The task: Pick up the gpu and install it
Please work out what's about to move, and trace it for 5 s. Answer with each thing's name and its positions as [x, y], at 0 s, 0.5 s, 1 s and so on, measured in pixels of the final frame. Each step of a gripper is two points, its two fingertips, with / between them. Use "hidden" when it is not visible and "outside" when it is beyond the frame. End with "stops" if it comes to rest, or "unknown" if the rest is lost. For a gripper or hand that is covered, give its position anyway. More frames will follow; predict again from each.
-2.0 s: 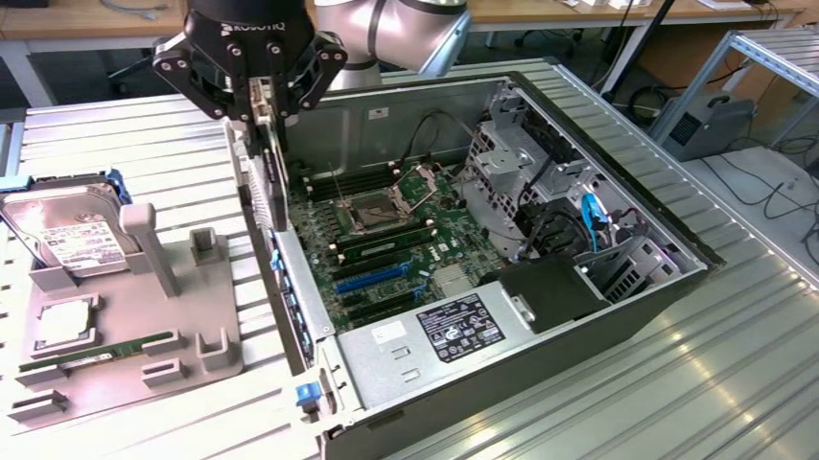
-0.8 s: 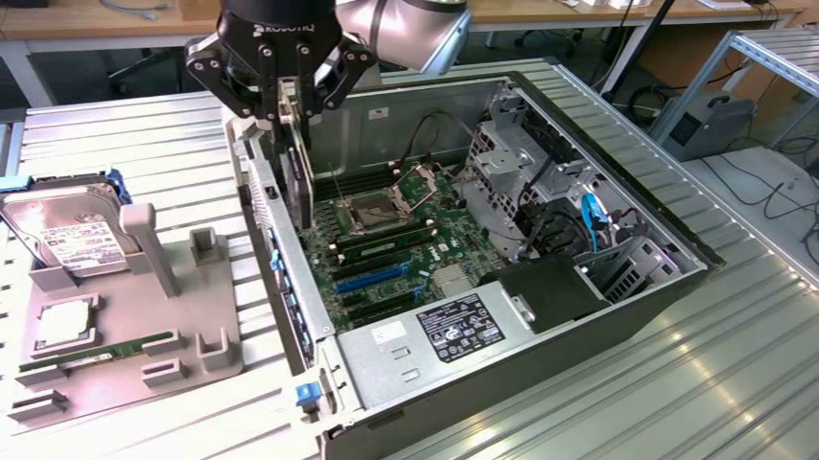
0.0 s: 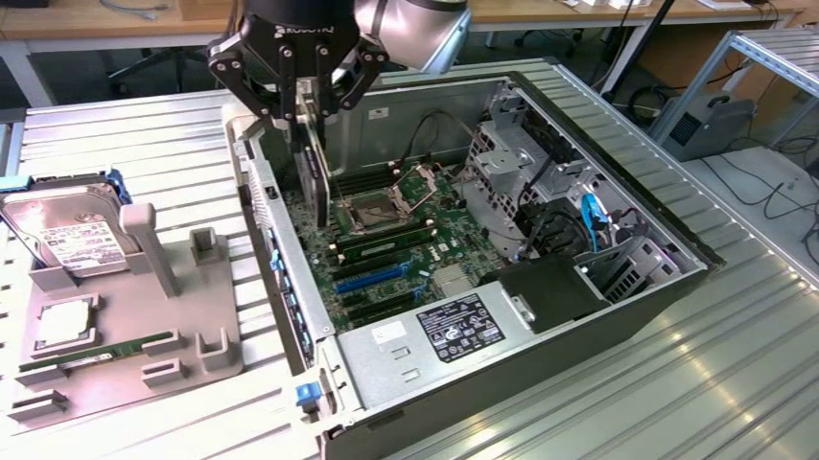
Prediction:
graphics card: [312, 164] [323, 163] [333, 163] [343, 163] [354, 162] [365, 162] [377, 161] [388, 160] [398, 160] [410, 159] [425, 159]
gripper: [315, 146]/[297, 149] [324, 146]/[306, 148] [335, 146]/[318, 148] [344, 146]/[327, 148] [353, 146]/[336, 148] [365, 145]/[348, 147] [375, 145]/[358, 147] [386, 144]/[369, 146] [395, 143]/[379, 145] [406, 143]/[390, 145] [420, 144]/[404, 146]

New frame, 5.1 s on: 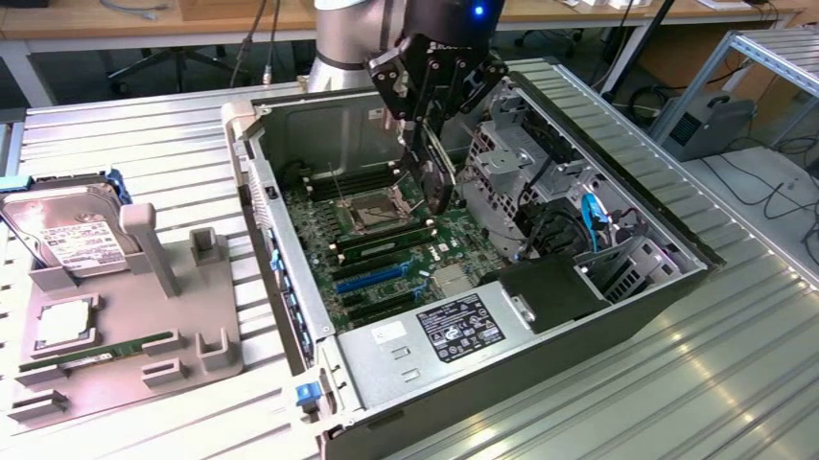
graphics card: [427, 158] [438, 158] [445, 157] [449, 157] [451, 157] [453, 157] stops
gripper: [422, 144]/[407, 146] [438, 145]/[423, 147] [445, 145]/[431, 147] [451, 146]/[437, 148] [453, 148]/[439, 149] [455, 149]/[441, 151] [456, 150]/[442, 152] [461, 150]/[447, 152] stops

